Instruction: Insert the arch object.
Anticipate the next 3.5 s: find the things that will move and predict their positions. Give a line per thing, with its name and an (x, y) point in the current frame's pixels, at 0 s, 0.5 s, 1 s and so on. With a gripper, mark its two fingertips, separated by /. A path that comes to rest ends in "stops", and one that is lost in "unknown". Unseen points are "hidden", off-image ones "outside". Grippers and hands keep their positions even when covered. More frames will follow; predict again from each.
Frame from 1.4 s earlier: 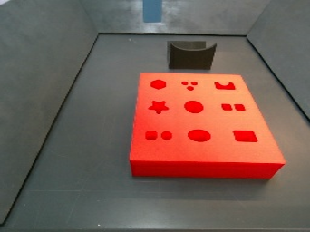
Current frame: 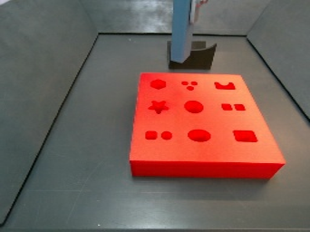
blue arch peg: (183, 27) (188, 33) (204, 38) (217, 39) (228, 44) (236, 57) (237, 62) (230, 63)
gripper: (197, 22)/(175, 19) (199, 29)/(182, 24) (214, 36)/(200, 30) (227, 35)/(216, 26) (233, 45)/(227, 35) (240, 59)/(235, 50) (241, 64)/(237, 55) (233, 65)/(229, 56)

